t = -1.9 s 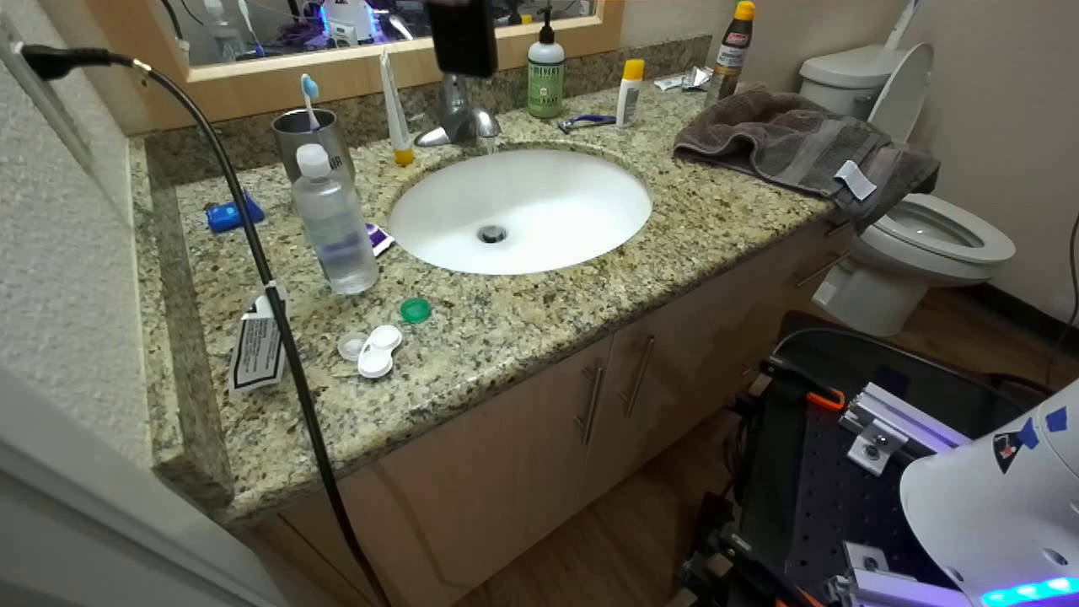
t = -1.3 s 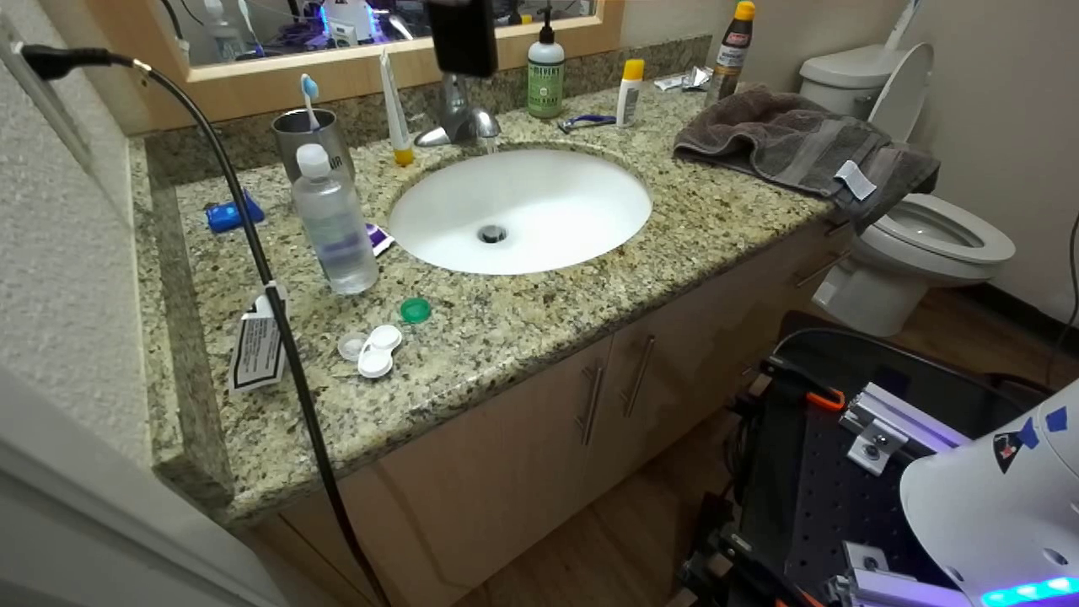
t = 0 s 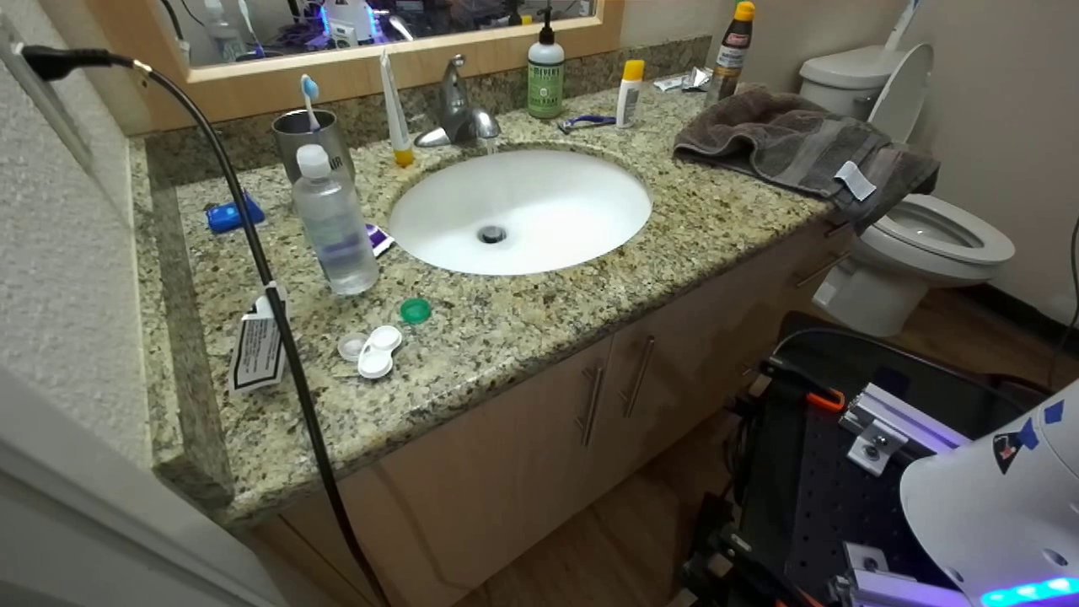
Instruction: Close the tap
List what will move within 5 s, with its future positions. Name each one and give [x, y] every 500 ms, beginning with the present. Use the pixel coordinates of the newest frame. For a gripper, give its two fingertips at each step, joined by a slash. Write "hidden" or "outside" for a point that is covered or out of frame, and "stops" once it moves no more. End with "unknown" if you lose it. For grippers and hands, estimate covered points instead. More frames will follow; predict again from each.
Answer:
gripper: outside outside outside/[414, 2] [533, 6]/[462, 10] [534, 23]/[469, 29] [547, 61]/[493, 71] [543, 72]/[490, 83] [521, 95]/[471, 107] [504, 67]/[451, 76] stops

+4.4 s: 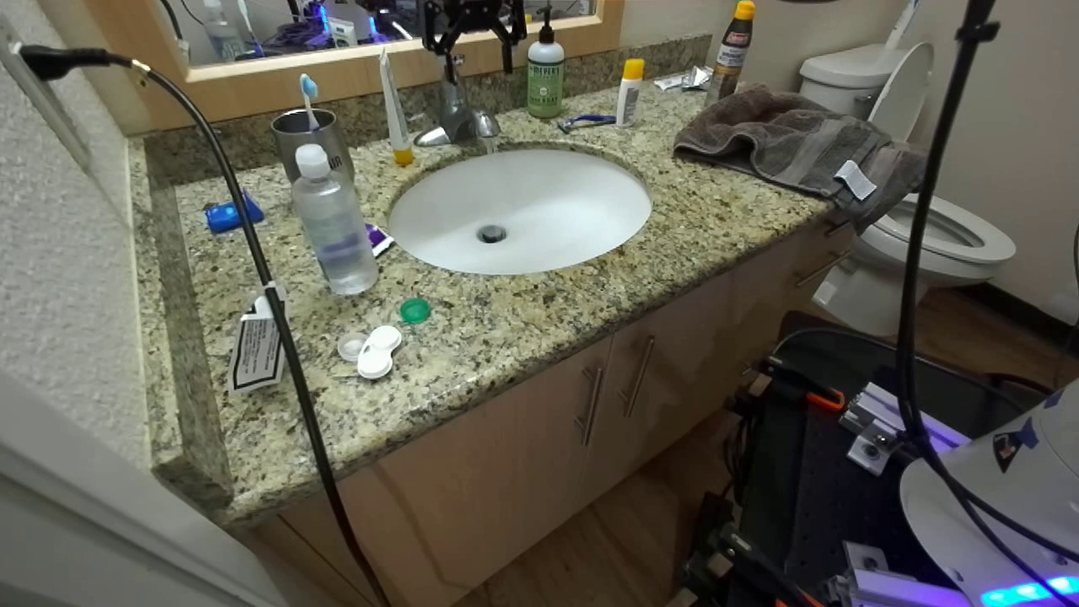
gripper: [504, 72]/[452, 81] [501, 71]/[448, 80] [505, 77]/[451, 84] [508, 76]/[454, 81] [522, 103]/[469, 110] [532, 109]/[480, 112] [458, 68]/[397, 70] [467, 65]/[407, 69] [475, 62]/[416, 69] [480, 72]/[421, 78] [501, 45]/[447, 47]

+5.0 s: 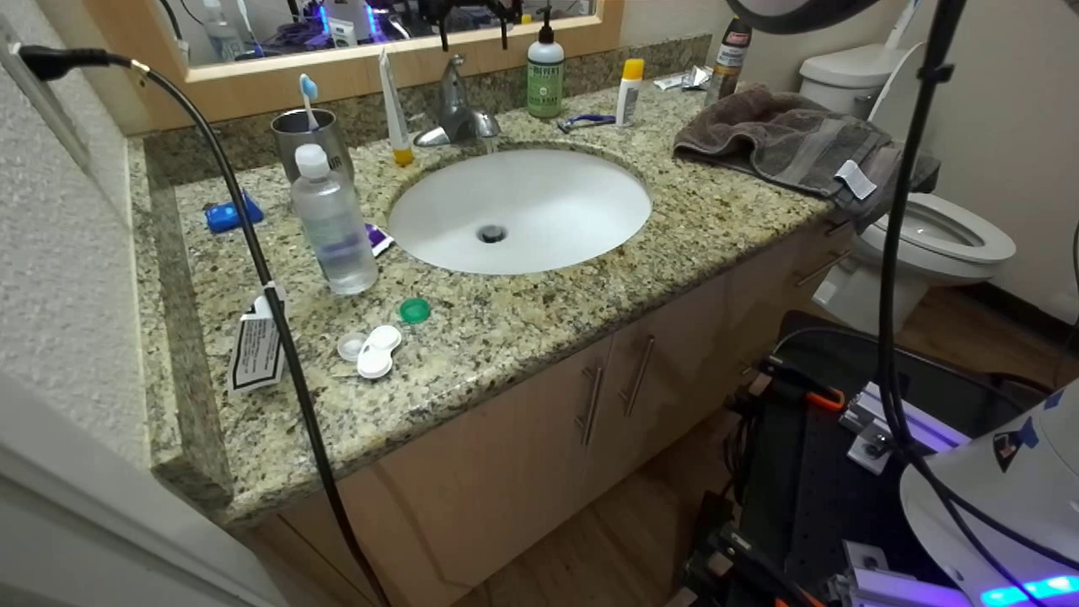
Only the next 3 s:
gripper: [501, 45]/[447, 47] [505, 49]/[452, 52] [513, 40]/[457, 48] [521, 40]/[464, 49] [512, 59]/[455, 67] [512, 62]/[456, 69] [524, 72]/[468, 81]

